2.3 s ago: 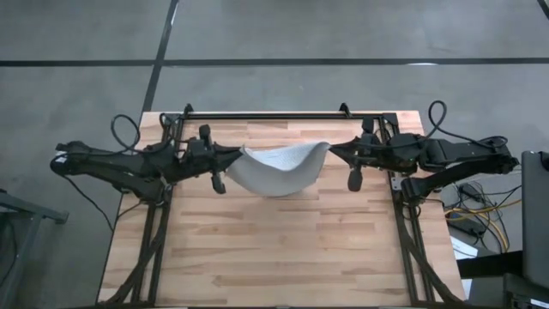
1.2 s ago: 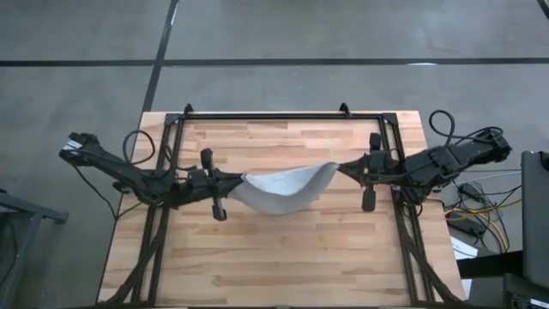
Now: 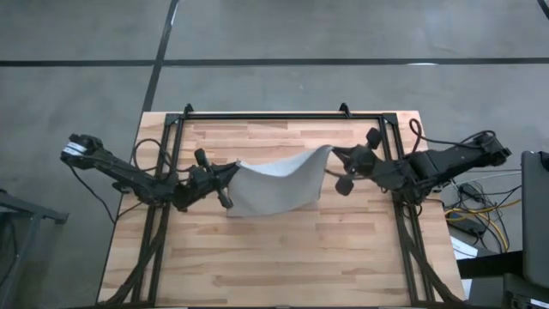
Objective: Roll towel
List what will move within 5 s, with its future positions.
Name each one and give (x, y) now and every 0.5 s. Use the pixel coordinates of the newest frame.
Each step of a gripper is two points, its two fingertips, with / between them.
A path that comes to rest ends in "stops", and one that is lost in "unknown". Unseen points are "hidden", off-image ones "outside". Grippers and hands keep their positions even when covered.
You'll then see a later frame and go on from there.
light blue towel: (278, 186) (276, 185) (275, 183) (273, 181) (272, 178) (271, 175) (271, 174) (270, 171) (269, 165) stops
robot's left gripper: (240, 163)/(241, 163) (243, 160)/(243, 160) (246, 157)/(246, 157) (250, 156)/(250, 156) (244, 147)/(244, 147) (240, 138)/(241, 139) (240, 138)/(240, 138) (236, 132)/(237, 132) stops
robot's right gripper: (333, 149)/(333, 149) (328, 151)/(328, 151) (325, 147)/(325, 147) (315, 146)/(315, 146) (311, 136)/(311, 136) (314, 128)/(314, 128) (309, 128)/(309, 128) (310, 126)/(310, 126) stops

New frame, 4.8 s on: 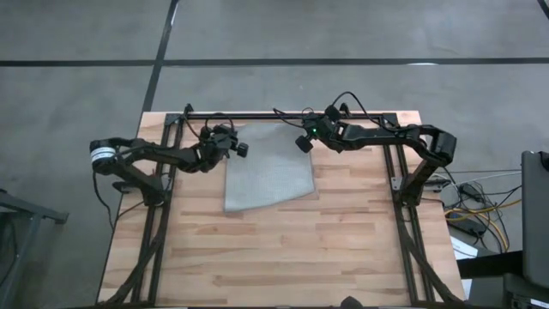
robot's left gripper: (233, 130)/(237, 131) (232, 129)/(237, 131) (238, 134)/(243, 136) (245, 139)/(248, 142) (247, 135)/(250, 139) (240, 151)/(242, 154) (239, 172)/(240, 174) (227, 194)/(229, 196) (220, 209)/(222, 210) (227, 211)/(229, 212) (225, 212)/(227, 213)
robot's right gripper: (309, 123)/(309, 123) (308, 123)/(309, 122) (307, 125)/(310, 122) (310, 126)/(312, 124) (307, 125)/(309, 123) (313, 121)/(315, 119) (318, 150)/(319, 148) (318, 166)/(319, 163) (319, 168)/(320, 166) (320, 169)/(321, 167) (320, 173)/(321, 171)

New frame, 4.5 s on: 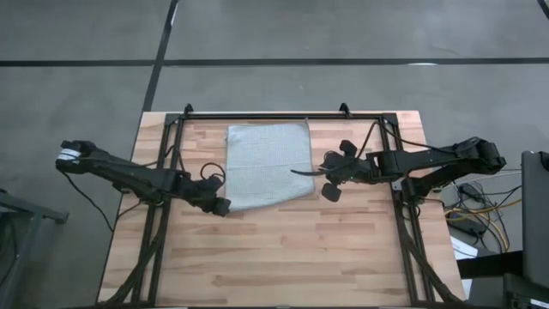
robot's right gripper: (320, 169)/(321, 167) (320, 173)/(321, 171) (327, 179)/(329, 178) (321, 178)/(323, 176) stops

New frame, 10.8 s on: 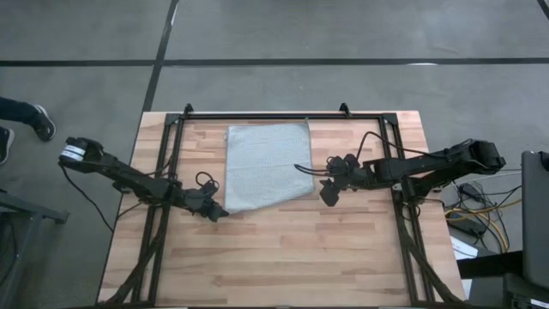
robot's right gripper: (320, 182)/(325, 175) (320, 182)/(324, 175) (320, 182)/(324, 175) (320, 182)/(324, 175) (314, 182)/(319, 175) (316, 191)/(321, 187) (313, 188)/(318, 185) (316, 186)/(321, 184) (310, 193)/(315, 190) (306, 191)/(311, 189) (307, 192)/(309, 190)

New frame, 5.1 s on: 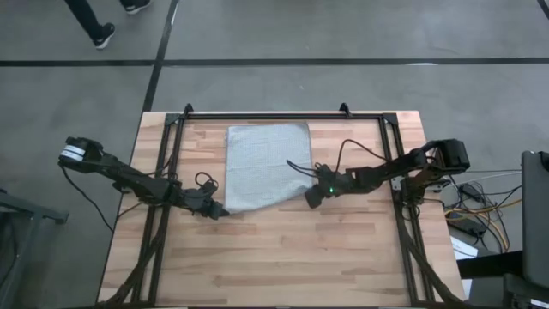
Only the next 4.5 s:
light blue towel: (269, 166) (270, 165) (272, 164) (273, 162) (273, 157) (272, 154) stops
robot's left gripper: (229, 214)/(229, 215) (232, 215)/(232, 215) (235, 208)/(235, 208) (238, 191)/(238, 191) (234, 176)/(234, 176) (232, 168)/(232, 168) (229, 158)/(229, 158) (230, 152)/(230, 152) (236, 155)/(236, 155) (232, 150)/(233, 150)
robot's right gripper: (308, 191)/(309, 191) (307, 195)/(308, 195) (316, 187)/(316, 187) (313, 181)/(314, 181) (314, 171)/(314, 171) (312, 161)/(312, 161) (314, 155)/(314, 155) (312, 148)/(312, 148) (314, 145)/(314, 145) (302, 149)/(302, 149)

